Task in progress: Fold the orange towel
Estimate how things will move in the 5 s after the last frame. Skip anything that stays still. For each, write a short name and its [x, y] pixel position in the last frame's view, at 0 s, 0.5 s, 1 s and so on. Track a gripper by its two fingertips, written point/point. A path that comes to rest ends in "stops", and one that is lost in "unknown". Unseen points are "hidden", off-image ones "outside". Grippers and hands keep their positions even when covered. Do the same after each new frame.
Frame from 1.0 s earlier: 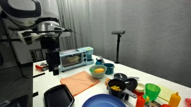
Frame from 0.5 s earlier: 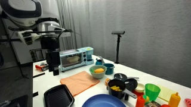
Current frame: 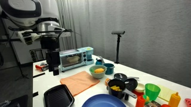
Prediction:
gripper: [56, 75]/[52, 72] [68, 68]/[61, 67] [73, 67]/[64, 66] [72, 71]/[62, 71] [73, 71]/[63, 71] [73, 74]/[65, 72] [69, 75]/[60, 75] [68, 76]/[59, 78] [68, 76]/[59, 78] [68, 76]/[60, 78] [67, 78]/[60, 79]

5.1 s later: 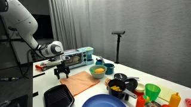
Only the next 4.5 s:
orange towel: [79, 82] [79, 82] [79, 82] [80, 82] [81, 83] [83, 83] [84, 83] stops
gripper: [67, 78]/[60, 79] [67, 80]/[61, 80] [65, 80]/[64, 80] [67, 78]/[67, 78] [74, 75]/[74, 75] [80, 74]/[80, 74] [84, 75]/[84, 75] [86, 77]/[86, 77] [91, 77]/[88, 77] [94, 72]/[85, 73]

